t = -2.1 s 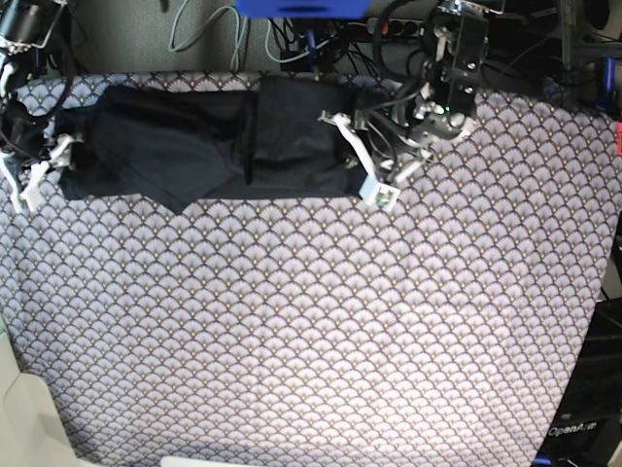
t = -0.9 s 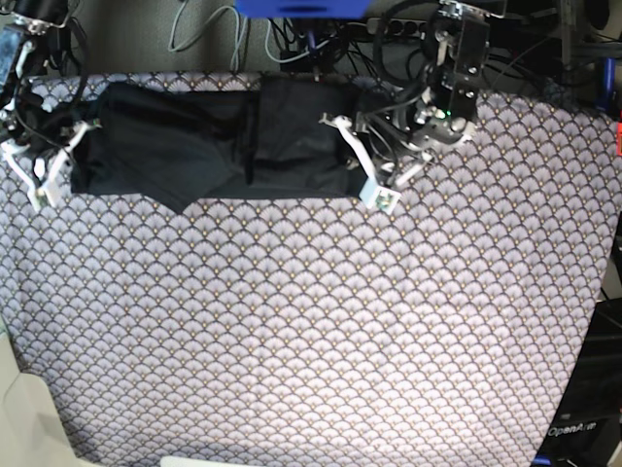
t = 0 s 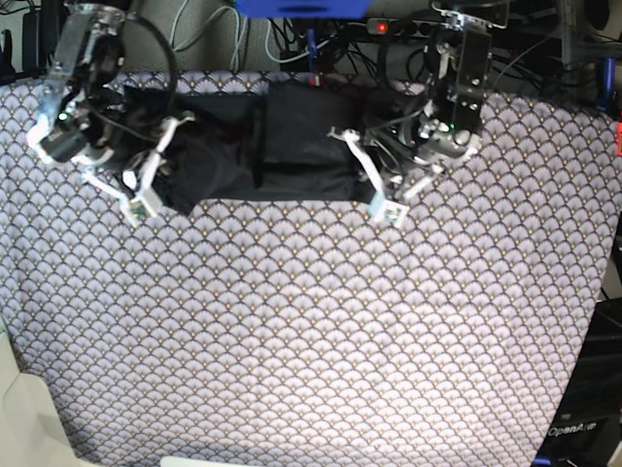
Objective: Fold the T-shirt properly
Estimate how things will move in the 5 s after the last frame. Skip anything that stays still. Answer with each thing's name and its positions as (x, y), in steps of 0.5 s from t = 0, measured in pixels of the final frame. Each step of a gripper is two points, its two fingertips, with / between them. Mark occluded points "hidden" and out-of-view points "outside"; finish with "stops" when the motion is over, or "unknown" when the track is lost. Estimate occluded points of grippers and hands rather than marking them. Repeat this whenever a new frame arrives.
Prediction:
black T-shirt: (257, 146) (287, 153) (287, 153) (293, 153) (306, 154) (320, 154) (333, 155) (343, 154) (346, 153) stops
robot's left gripper: (361, 168)/(361, 168) (389, 179)/(389, 179) (366, 199)/(366, 199) (458, 164)/(458, 164) (425, 177)/(424, 177) (424, 180)/(424, 180) (437, 173)/(437, 173) (465, 161)/(465, 161) (459, 161)/(459, 161) (464, 167)/(464, 167) (468, 165)/(467, 165)
robot's right gripper: (173, 166)/(171, 168) (222, 179)/(220, 181) (220, 179)/(217, 180) (222, 181)/(219, 182) (286, 196)/(284, 198) (338, 185)/(336, 188) (385, 177)/(383, 180) (408, 179)/(407, 182) (421, 181)/(420, 184) (442, 158)/(441, 161) (444, 160)/(441, 169)

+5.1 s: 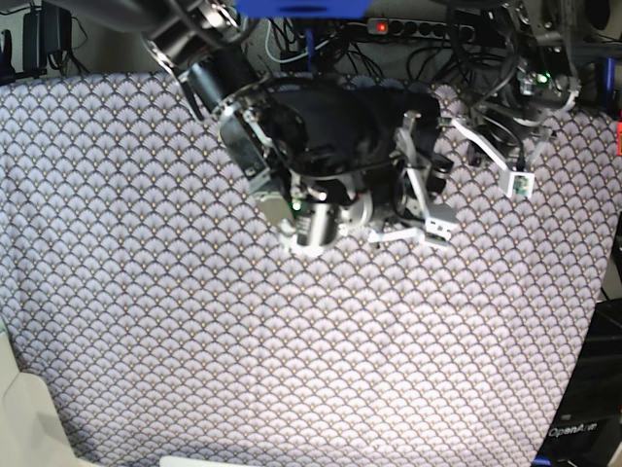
black T-shirt: (350, 150) (349, 150) (349, 150) (348, 150) (343, 157) (335, 172) (322, 186) (308, 194) stops
robot's left gripper: (467, 162)/(467, 162) (467, 146)/(467, 146) (474, 76)/(474, 76) (412, 85)/(412, 85) (394, 118)/(394, 118) (397, 152)/(397, 152) (382, 190)/(382, 190) (346, 231)/(346, 231) (348, 256)/(348, 256) (411, 173)/(411, 173) (409, 156)/(408, 156)
robot's right gripper: (446, 163)/(440, 178) (413, 180)/(407, 201) (246, 232)/(245, 234) (243, 189)/(242, 191) (237, 184)/(236, 186) (228, 193)/(227, 194) (227, 224)/(226, 226) (251, 145)/(250, 146) (204, 149)/(203, 150) (235, 151)/(234, 153) (294, 161)/(293, 163)

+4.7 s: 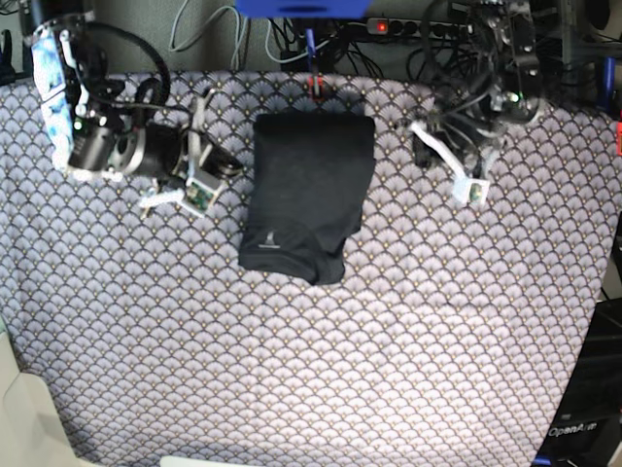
robot's left gripper: (414, 160)/(414, 160) (401, 159)/(401, 159) (397, 159)/(397, 159) (400, 154)/(400, 154) (423, 144)/(423, 144) (439, 101)/(439, 101) (432, 43)/(432, 43) outside outside (405, 18)/(405, 18) (418, 18)/(418, 18)
robot's right gripper: (238, 168)/(237, 170) (310, 157)/(309, 159) (304, 138)/(303, 140) (296, 141)/(296, 143) (264, 117)/(263, 119) (152, 78)/(151, 80) (109, 25)/(108, 26) (110, 14)/(108, 14) outside outside outside

